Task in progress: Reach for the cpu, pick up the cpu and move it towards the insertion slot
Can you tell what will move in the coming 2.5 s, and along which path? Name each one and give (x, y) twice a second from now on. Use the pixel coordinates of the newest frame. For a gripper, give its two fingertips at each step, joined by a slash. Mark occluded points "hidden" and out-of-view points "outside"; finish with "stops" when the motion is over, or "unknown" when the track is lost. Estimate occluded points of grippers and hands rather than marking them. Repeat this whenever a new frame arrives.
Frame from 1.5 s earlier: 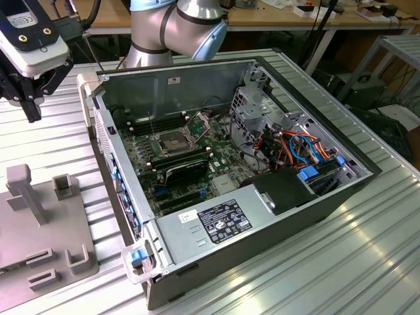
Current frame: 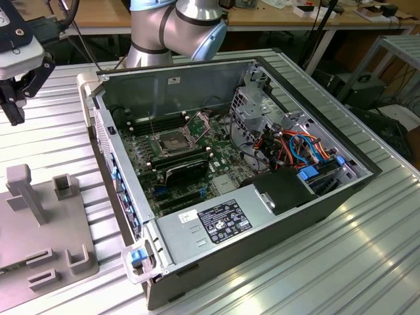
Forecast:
gripper: (21, 119)/(20, 119) (14, 120)/(14, 120) (4, 122)/(4, 122) outside outside outside

